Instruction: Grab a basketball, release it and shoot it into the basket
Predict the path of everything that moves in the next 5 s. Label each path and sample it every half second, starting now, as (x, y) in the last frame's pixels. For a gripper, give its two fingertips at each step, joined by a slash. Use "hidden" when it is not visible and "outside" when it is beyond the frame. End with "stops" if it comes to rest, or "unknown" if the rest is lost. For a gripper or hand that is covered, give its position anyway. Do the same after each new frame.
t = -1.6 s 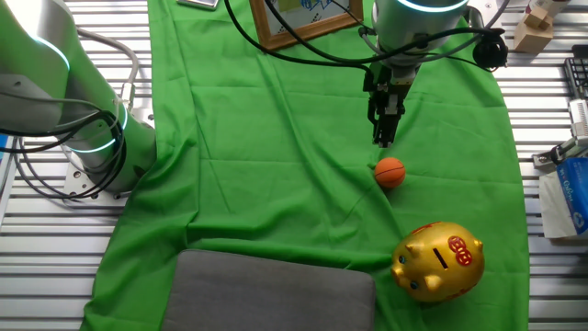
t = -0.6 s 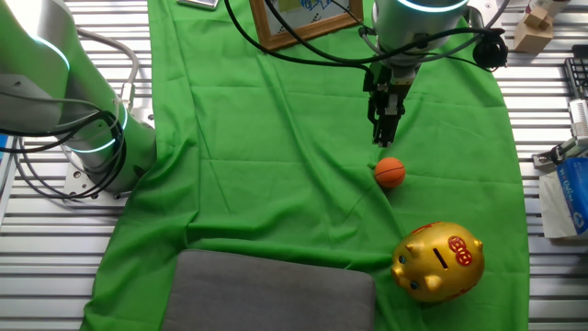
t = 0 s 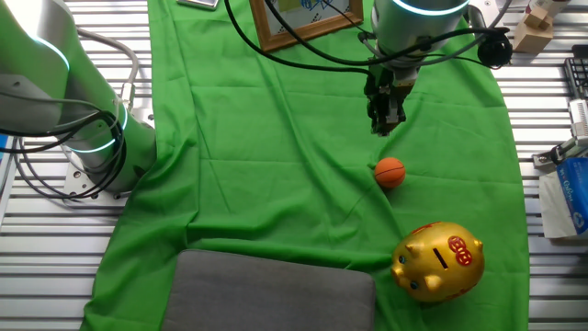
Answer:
gripper: (373, 103)/(378, 134) (374, 117)/(376, 123) (375, 120)/(375, 120) (375, 120)/(375, 120) (375, 120)/(375, 120) (375, 120)/(375, 120) (377, 121)/(377, 121) (389, 131)/(389, 131) (405, 146)/(405, 146) stops

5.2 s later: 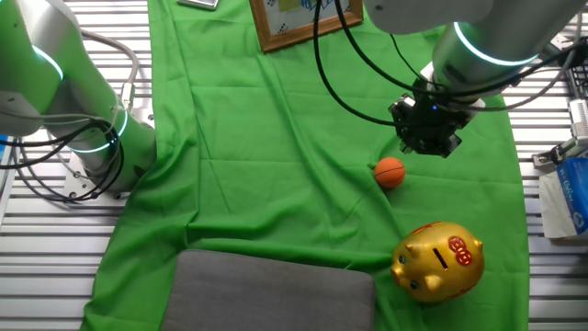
gripper: (407, 149)/(407, 149) (407, 150)/(407, 150) (406, 150)/(406, 150) (404, 148)/(407, 151) (395, 143)/(418, 160) (386, 148)/(429, 175) (383, 156)/(427, 181) (376, 157)/(419, 180) (378, 161)/(412, 180) (377, 162)/(411, 181) (375, 163)/(408, 183)

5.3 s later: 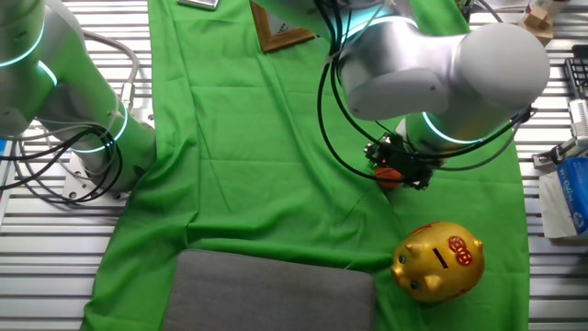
small orange basketball: (390, 173) (389, 173) (391, 169) (396, 163) (402, 151) (404, 143) stops
gripper: (374, 163)/(405, 184) (380, 166)/(400, 181) (382, 162)/(402, 178) (390, 152)/(410, 169) (395, 135)/(416, 154) stops

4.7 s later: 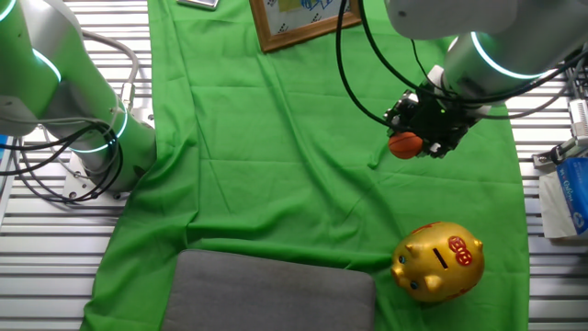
small orange basketball: (405, 143) (405, 143) (405, 143) (405, 143) (405, 143) (405, 115) (401, 79) (393, 63) (384, 51) (381, 47) (381, 46)
gripper: (394, 135)/(417, 152) (394, 135)/(417, 152) (394, 135)/(417, 151) (394, 135)/(417, 152) (394, 135)/(417, 151) (394, 121)/(417, 138) (391, 73)/(413, 91) (377, 48)/(398, 67) (369, 40)/(390, 59) stops

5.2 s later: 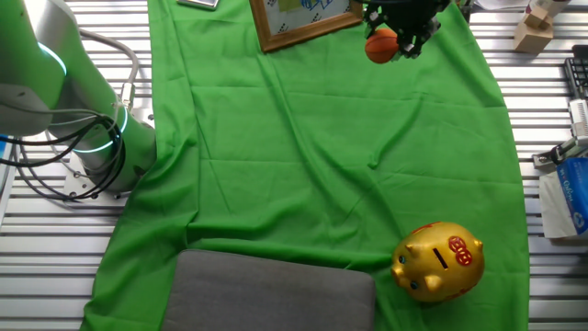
small orange basketball: (381, 46) (381, 45) (381, 28) (373, 0) hidden hidden hidden hidden hidden hidden hidden
gripper: (371, 38)/(392, 56) (369, 38)/(391, 56) (370, 21)/(391, 39) outside/(382, 10) outside outside outside outside outside outside outside

